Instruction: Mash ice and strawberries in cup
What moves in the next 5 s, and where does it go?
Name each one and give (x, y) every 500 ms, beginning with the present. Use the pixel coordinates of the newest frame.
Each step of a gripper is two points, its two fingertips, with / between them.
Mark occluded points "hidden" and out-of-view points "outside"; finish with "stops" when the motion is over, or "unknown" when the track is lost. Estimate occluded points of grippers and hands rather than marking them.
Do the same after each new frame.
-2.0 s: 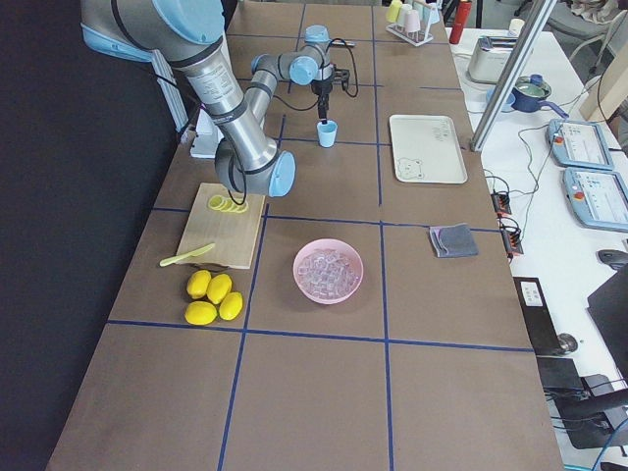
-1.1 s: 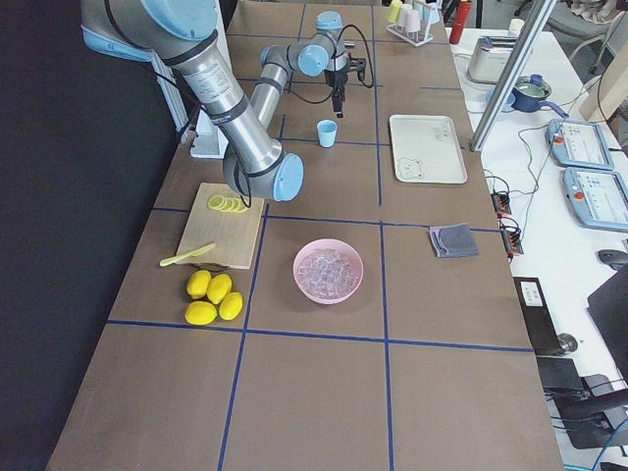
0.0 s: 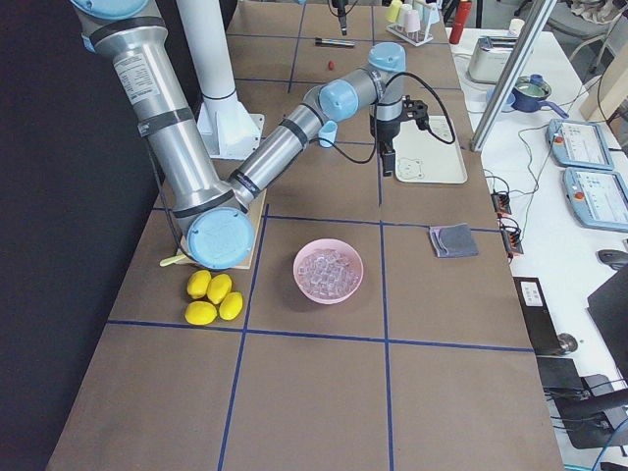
robot's left gripper: (344, 29)/(345, 37) (336, 46)/(337, 55) (334, 54)/(334, 64) (333, 58)/(334, 68) (333, 61)/(334, 71) (333, 62)/(333, 71) (332, 63)/(333, 71) (332, 64)/(333, 71) (332, 66)/(332, 70) (332, 64)/(332, 67) (329, 58)/(329, 62)
robot's right gripper: (381, 155)/(387, 177) (393, 205)/(404, 232) (387, 243)/(398, 273) (384, 250)/(395, 281) stops

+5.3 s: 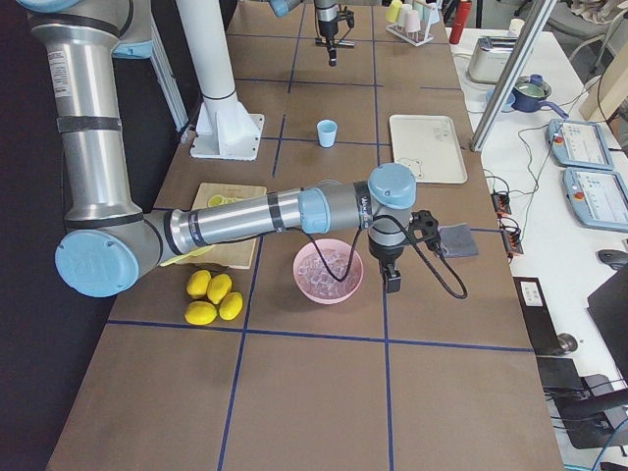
red strawberry: (333, 63) (333, 83) (333, 99) (331, 108) (329, 116) (328, 122) (327, 126) stops
robot's left gripper: (333, 63)/(333, 67) (332, 82)/(333, 86) (332, 103)/(334, 107) (329, 115)/(330, 119) (328, 117)/(329, 121) (328, 117)/(329, 122) (327, 111)/(330, 122) (330, 99)/(331, 110) (341, 67)/(339, 79) (351, 45)/(348, 57) (354, 21)/(350, 33)
robot's right gripper: (379, 256)/(388, 288) (363, 278)/(374, 312) (347, 293)/(357, 328) (345, 295)/(355, 330) (346, 295)/(356, 329) (347, 294)/(357, 328) (348, 293)/(358, 328) (348, 295)/(357, 330) (346, 305)/(355, 341) (349, 309)/(357, 344) (352, 306)/(357, 341)

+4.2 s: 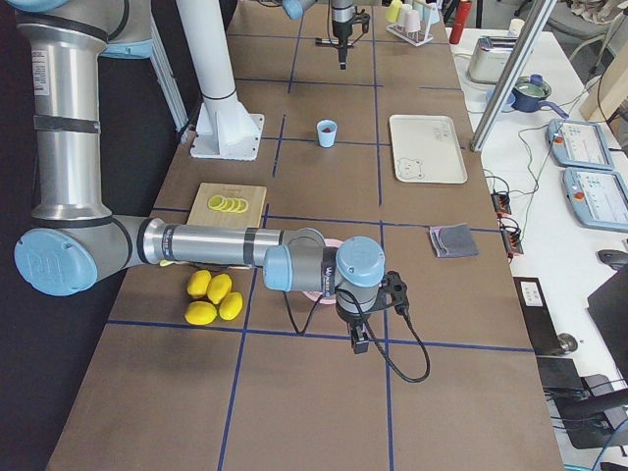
robot's left gripper: (345, 58)/(343, 70) (353, 36)/(349, 49) (352, 14)/(349, 26) (348, 17)/(345, 27) (345, 24)/(344, 33) (344, 33)/(344, 41) (343, 38)/(342, 47) (342, 39)/(342, 48) (344, 41)/(343, 50) (344, 43)/(344, 50) (344, 46)/(344, 49)
robot's right gripper: (347, 309)/(356, 344) (350, 307)/(357, 343) (353, 305)/(357, 341) (355, 305)/(359, 341) (355, 305)/(359, 341) (355, 305)/(360, 341) (357, 304)/(361, 340) (358, 304)/(363, 339) (361, 302)/(366, 338) stops

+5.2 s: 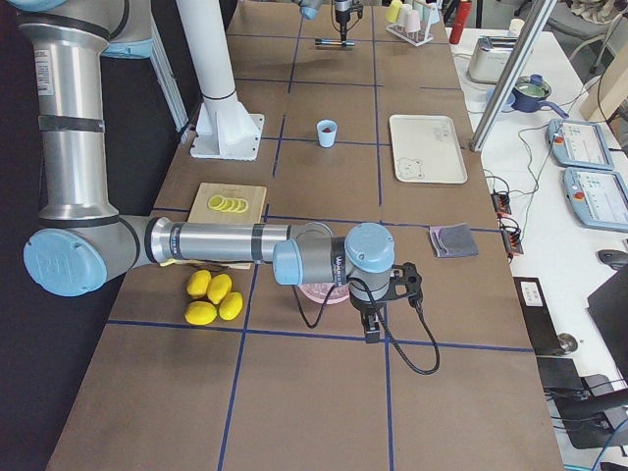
metal muddler with black tip: (335, 43) (347, 31) (359, 24) (367, 29) (361, 43) (356, 57) (350, 70) (343, 80) (336, 90) (331, 98) (331, 102)
robot's left gripper: (345, 46)/(344, 48) (354, 36)/(353, 38) (374, 20)/(372, 23) (381, 25)/(378, 26) (370, 39)/(366, 40) (365, 62)/(360, 63) (357, 60)/(352, 61) (343, 74)/(337, 75) (340, 81)/(335, 83) (340, 89)/(335, 91) (341, 92)/(335, 94)
robot's right gripper: (364, 299)/(370, 335) (366, 296)/(372, 332) (368, 289)/(375, 325) (366, 288)/(372, 323) (368, 283)/(375, 318) (371, 280)/(376, 315) (370, 281)/(375, 316) (368, 284)/(373, 319) stops

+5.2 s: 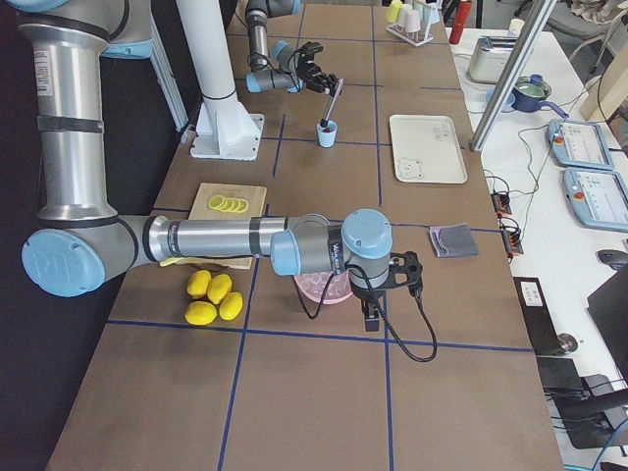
metal muddler with black tip: (332, 103) (333, 107) (332, 109) (332, 111) (336, 102) (344, 87) (354, 72) (380, 52) (373, 43) (367, 34) (360, 28)
robot's left gripper: (341, 94)/(336, 96) (341, 97)/(336, 99) (342, 102)/(337, 104) (342, 104)/(337, 106) (342, 98)/(337, 100) (344, 80)/(339, 81) (365, 63)/(360, 64) (394, 45)/(390, 46) (401, 35)/(399, 36) (386, 29)/(385, 30) (371, 31)/(371, 33)

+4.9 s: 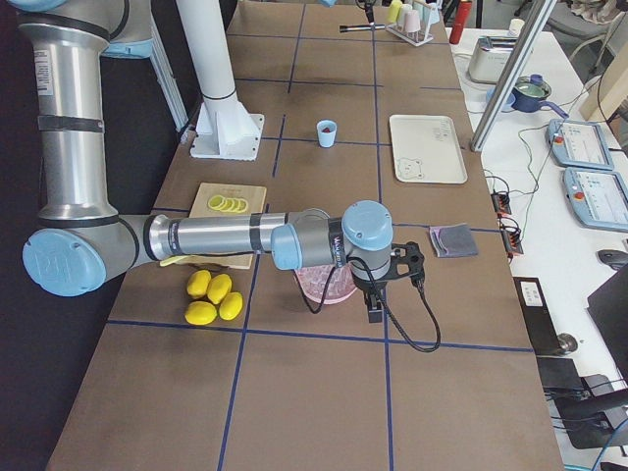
metal muddler with black tip: (362, 27) (355, 28) (347, 30) (346, 32) (344, 35) (342, 38) (341, 42) stops
robot's left gripper: (374, 31)/(374, 32) (361, 32)/(361, 35) (358, 34)/(358, 37) (357, 37)/(356, 40) (353, 41)/(353, 44) (351, 42)/(351, 45) (351, 43)/(350, 46) (352, 38)/(351, 47) (357, 24)/(353, 34) (363, 0)/(360, 9) outside

